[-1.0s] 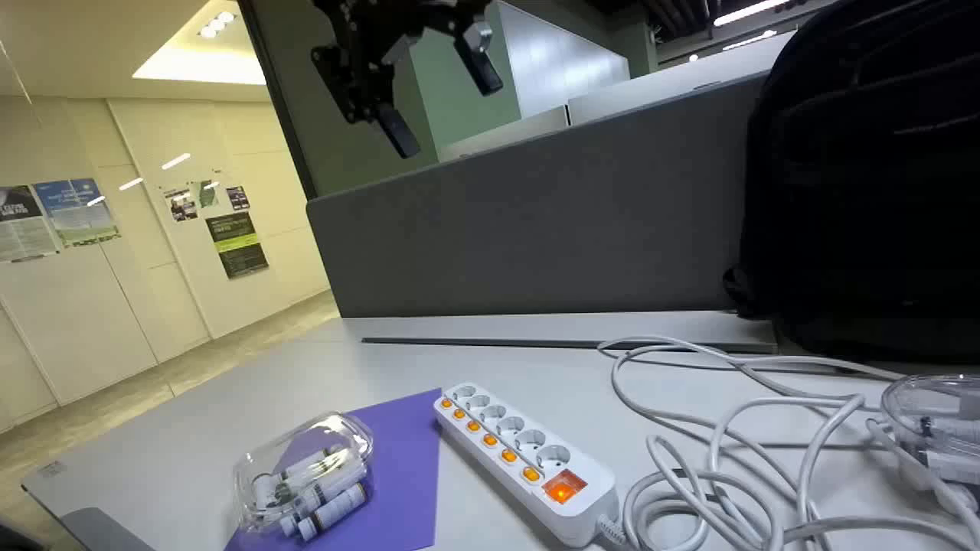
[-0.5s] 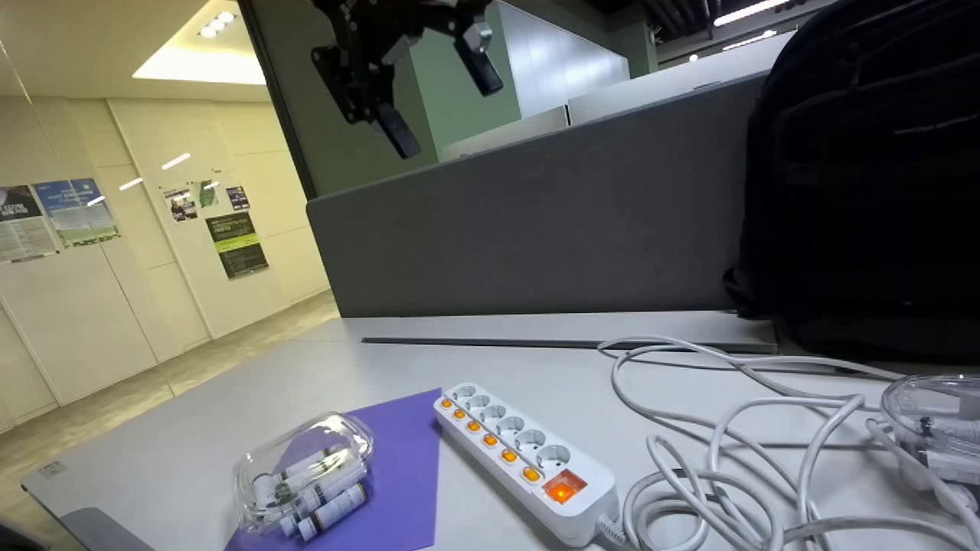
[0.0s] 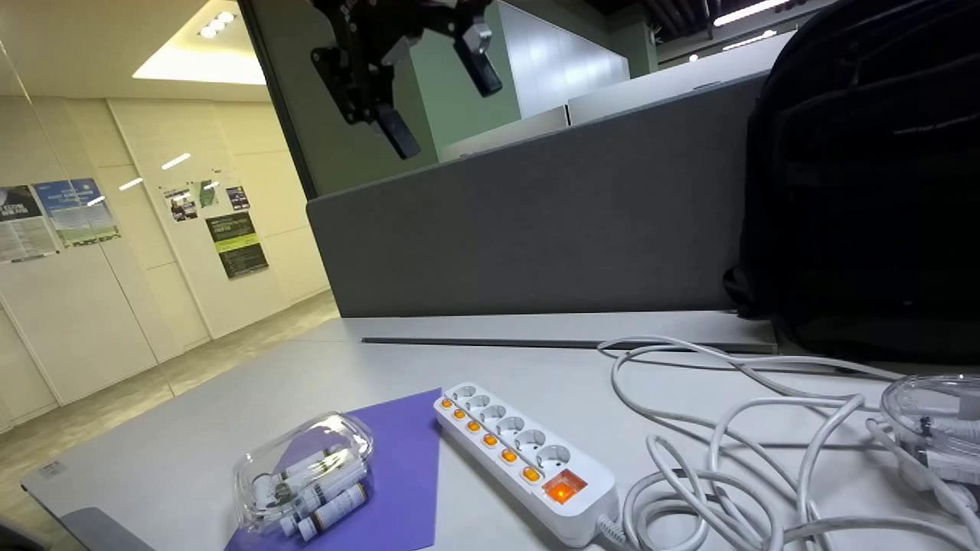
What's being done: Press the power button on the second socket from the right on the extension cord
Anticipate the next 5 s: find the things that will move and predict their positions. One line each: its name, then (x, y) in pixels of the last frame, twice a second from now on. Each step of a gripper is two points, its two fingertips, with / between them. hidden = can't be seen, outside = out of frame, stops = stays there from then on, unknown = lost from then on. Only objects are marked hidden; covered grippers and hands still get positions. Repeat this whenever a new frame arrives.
black robot gripper: (410, 155)/(492, 92) (407, 204)/(473, 163) (418, 285)/(457, 271) (458, 359)/(471, 357) (479, 405)/(487, 400) (483, 416)/(491, 411) (485, 436)/(493, 432) (488, 457)/(496, 452) (492, 460)/(500, 455) (497, 459)/(504, 454) (500, 456)/(507, 451)

